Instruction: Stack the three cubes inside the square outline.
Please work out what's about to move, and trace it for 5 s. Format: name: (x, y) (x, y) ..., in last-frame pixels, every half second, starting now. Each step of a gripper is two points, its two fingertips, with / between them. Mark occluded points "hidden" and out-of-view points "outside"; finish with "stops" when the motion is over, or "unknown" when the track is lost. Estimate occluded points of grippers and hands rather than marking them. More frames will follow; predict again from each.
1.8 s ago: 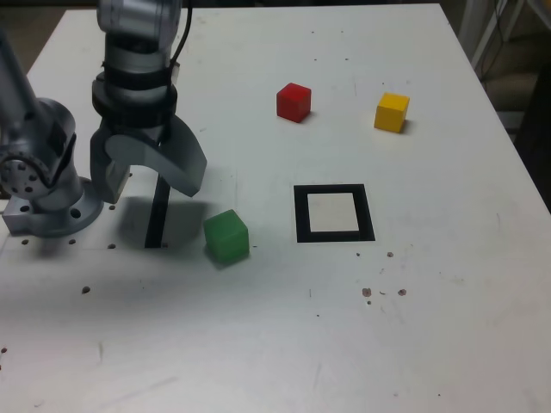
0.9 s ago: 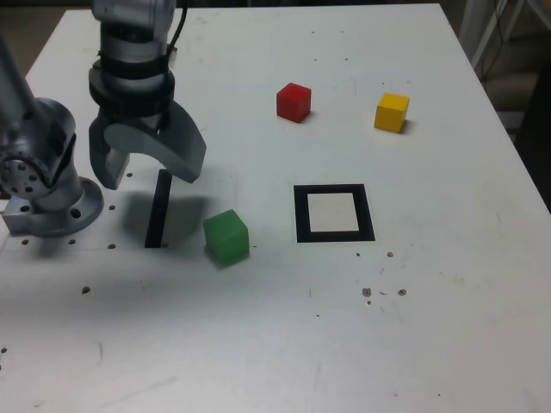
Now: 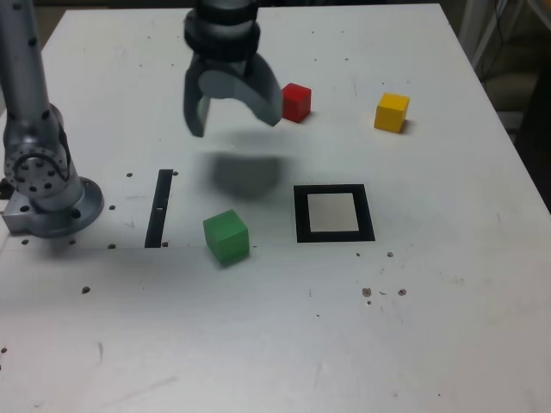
red cube: (294, 102) (294, 102) (294, 102) (294, 102) (293, 103) (290, 104) (284, 105) (286, 104) (296, 117) (312, 142) (326, 171)
gripper: (274, 142)/(205, 128) (299, 120)/(234, 105) (317, 112)/(257, 94) (320, 120)/(264, 99) (322, 128)/(275, 109) (294, 122)/(276, 115) (292, 123)/(274, 115) (293, 122)/(274, 114) (308, 137)/(286, 129) (324, 163)/(299, 157) (332, 194)/(308, 189)

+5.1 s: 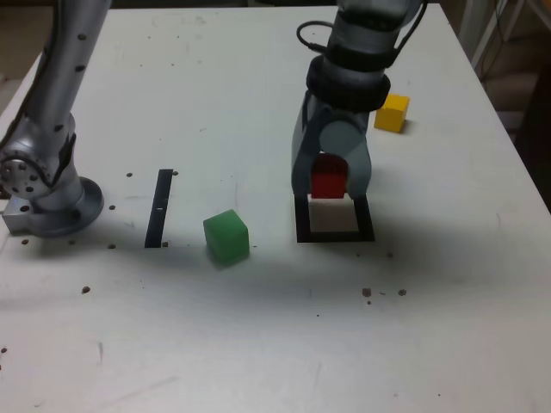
red cube: (329, 176) (331, 198) (332, 201) stops
gripper: (335, 198)/(311, 193) (337, 218)/(313, 213) (382, 230)/(312, 216) (365, 206)/(295, 192) (378, 161)/(307, 146) (407, 131)/(337, 115) (421, 111)/(355, 94) (431, 117)/(368, 98) (428, 126)/(368, 102) (423, 134)/(371, 113) (397, 123)/(378, 115)

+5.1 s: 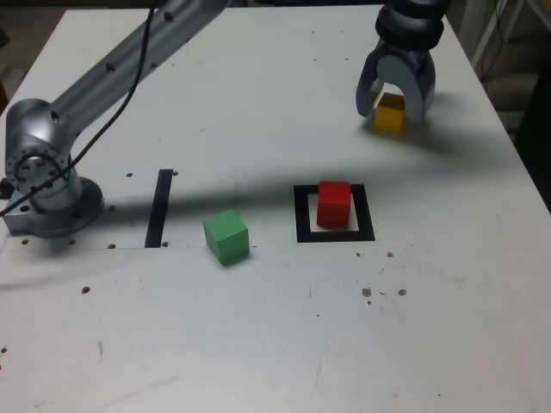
yellow cube: (391, 113) (386, 112) (378, 112) (360, 114) (341, 116) (329, 133) (329, 159) (334, 176) stops
gripper: (398, 124)/(379, 116) (398, 126)/(379, 118) (396, 118)/(376, 111) (375, 109)/(354, 102) (357, 117)/(334, 111) (342, 146)/(317, 142) (343, 175)/(318, 170) (348, 191)/(322, 186) (393, 197)/(317, 180) (373, 164)/(293, 152) (307, 170)/(227, 153)

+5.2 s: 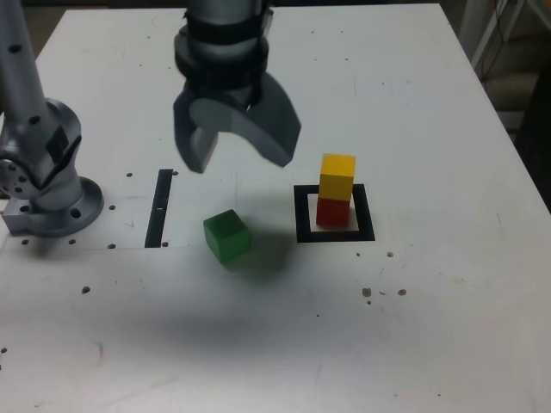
green cube: (226, 236) (226, 236) (226, 236) (226, 236) (226, 236) (226, 236) (223, 233) (219, 219) (220, 167) (256, 128) (285, 124)
gripper: (289, 180)/(210, 160) (257, 222)/(181, 193) (231, 241)/(175, 192) (243, 250)/(197, 195) (256, 271)/(212, 216) (234, 248)/(215, 227) (229, 243)/(216, 227) (226, 238)/(212, 222) (232, 182)/(214, 166) (269, 136)/(247, 122) (339, 124)/(313, 117)

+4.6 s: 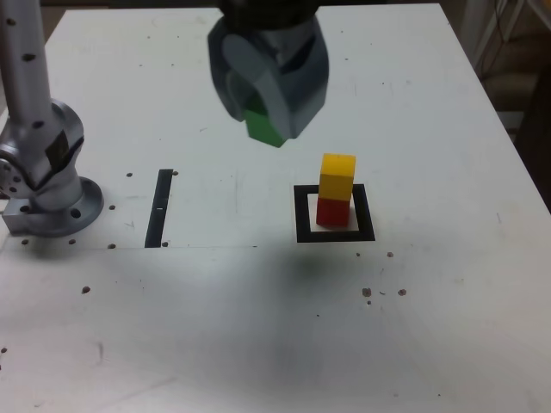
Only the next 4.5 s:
green cube: (269, 120) (291, 125) (313, 131) (336, 136) (339, 140) (340, 144) (340, 147) stops
gripper: (285, 130)/(262, 118) (351, 124)/(324, 118) (351, 130)/(325, 125) (348, 147)/(323, 140) (352, 151)/(326, 145) (401, 162)/(321, 140) (394, 155)/(315, 133) (351, 108)/(268, 90) (264, 124)/(185, 103) (232, 157)/(155, 138)

